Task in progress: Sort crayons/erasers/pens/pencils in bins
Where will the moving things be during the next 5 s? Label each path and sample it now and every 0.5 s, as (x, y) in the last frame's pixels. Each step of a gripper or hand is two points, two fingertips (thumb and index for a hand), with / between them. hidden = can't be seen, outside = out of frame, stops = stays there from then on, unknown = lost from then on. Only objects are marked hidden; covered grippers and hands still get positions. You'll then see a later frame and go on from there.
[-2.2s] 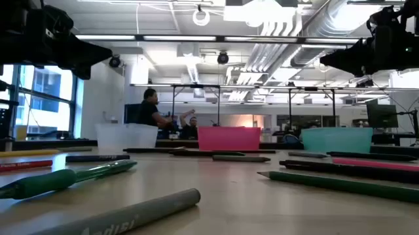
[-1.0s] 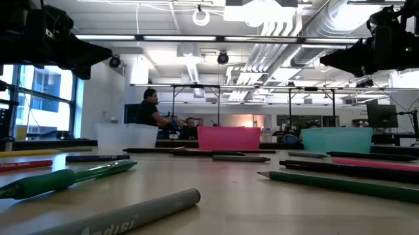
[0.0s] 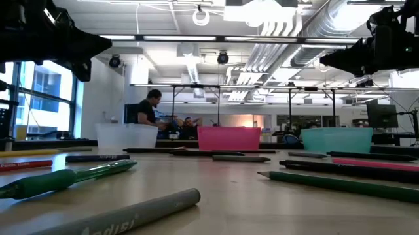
black pen: (207, 153) (207, 153) (207, 153) (207, 153) (207, 153) (207, 153) (206, 153) (206, 153) (203, 127) (219, 90) (227, 104)
robot's left gripper: (112, 44)/(111, 43) (121, 56)/(121, 56) (158, 64)/(158, 64) (196, 75)/(196, 75) (226, 110)/(226, 110) (226, 137)/(227, 137) (221, 156)/(221, 156) (219, 156)/(219, 156) (216, 122)/(216, 122) (230, 76)/(230, 75) (234, 96)/(234, 96)

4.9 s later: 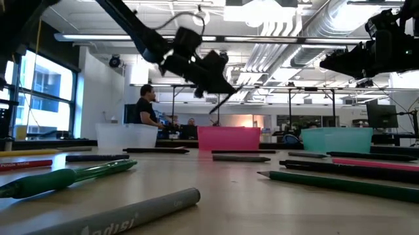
black pen: (226, 99) (230, 122) hidden hidden hidden hidden hidden hidden hidden hidden hidden
hand on the left: outside (156, 125)/(134, 111) (132, 153)/(108, 137) (107, 169)/(82, 153) (84, 181)/(57, 166) (71, 188)/(43, 173) outside outside outside (9, 75)/(1, 62) outside
robot's left gripper: (232, 92)/(233, 92) (234, 116)/(235, 116) (232, 126)/(232, 126) (229, 129)/(230, 129) (223, 135)/(224, 135) (223, 135)/(224, 135) (224, 123)/(225, 123) (222, 120)/(222, 120) (223, 125)/(223, 125) (228, 125)/(228, 125) (234, 108)/(234, 108)

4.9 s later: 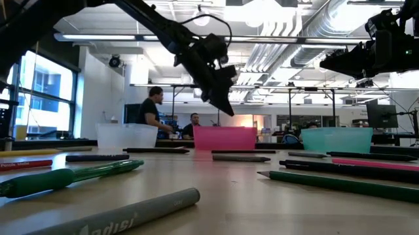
gray crayon: (308, 155) (308, 155) (308, 155) (308, 155) (308, 155) (308, 155) (308, 155) (308, 155) (308, 155) (296, 146) (267, 123)
robot's left gripper: (232, 111)/(232, 111) (241, 104)/(241, 104) (229, 83)/(229, 83) (199, 73)/(199, 73) (184, 71)/(184, 71) (168, 66)/(168, 66) (167, 66)/(167, 66) (167, 65)/(167, 65) (167, 66)/(167, 66) (167, 66)/(167, 66) (167, 73)/(167, 73)
robot's right gripper: (320, 66)/(320, 66) (320, 66)/(320, 66) (320, 66)/(320, 66) (320, 65)/(320, 65) (321, 52)/(321, 52) (315, 63)/(315, 63) (301, 81)/(301, 81) (305, 114)/(308, 115) (318, 151)/(326, 152) (321, 161)/(327, 161) (318, 155)/(319, 156)

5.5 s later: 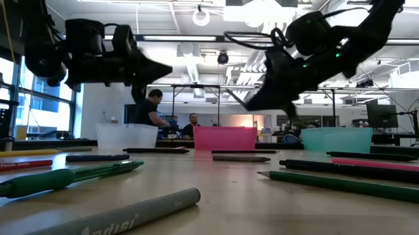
gray crayon: (238, 100) (225, 86) (211, 71) (203, 63) (203, 60) (200, 53) (199, 49) (192, 47) (188, 46) hidden hidden
robot's left gripper: (173, 67)/(173, 67) (192, 67)/(193, 62) (199, 58)/(200, 49) (199, 53)/(200, 50) (200, 48)/(200, 47) (202, 40)/(203, 35) (203, 37)/(203, 34) (202, 35)/(202, 35) (185, 49)/(185, 48) (156, 93)/(156, 93) (138, 127)/(138, 127)
robot's right gripper: (244, 107)/(244, 107) (219, 90)/(219, 91) (207, 74)/(207, 75) (207, 73)/(207, 74) (207, 71)/(207, 71) (204, 64)/(204, 65) (199, 55)/(199, 56) (199, 58)/(199, 63) (204, 87)/(205, 93) (227, 99)/(227, 99) (235, 105)/(235, 105)

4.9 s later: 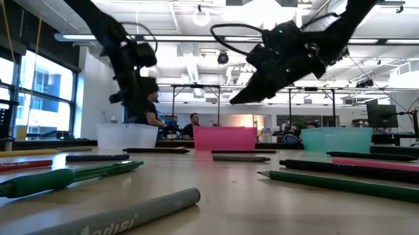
dark pencil: (244, 151) (244, 151) (244, 151) (244, 151) (244, 151) (244, 151) (244, 151) (244, 151) (244, 151) (246, 148) (250, 142)
robot's left gripper: (140, 122)/(140, 122) (132, 140)/(133, 140) (131, 143)/(133, 143) (137, 118)/(138, 118) (168, 86)/(168, 86) (168, 68)/(168, 68) (160, 71)/(160, 71) stops
robot's right gripper: (232, 103)/(232, 103) (240, 98)/(240, 98) (240, 96)/(240, 96) (240, 96)/(240, 96) (240, 97)/(240, 97) (240, 106)/(240, 106) (245, 112)/(245, 113) (252, 130)/(251, 129) (254, 151)/(253, 149) (259, 155)/(258, 155) (262, 152)/(262, 152)

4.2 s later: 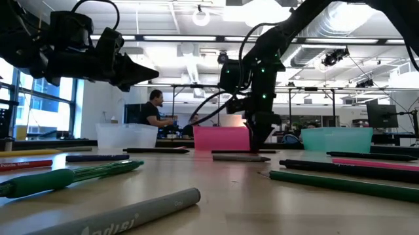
dark pencil: (244, 151) (247, 146) (251, 140) (276, 102) (308, 105) (324, 118) (325, 119) hidden hidden hidden hidden
robot's right gripper: (256, 154)/(254, 153) (260, 155)/(259, 155) (263, 140)/(263, 140) (280, 93)/(280, 94) (323, 106)/(324, 106) (327, 120)/(328, 120) (333, 120)/(334, 120) (332, 136)/(333, 136) (325, 138)/(327, 138) (320, 146)/(322, 146) (315, 146)/(319, 146)

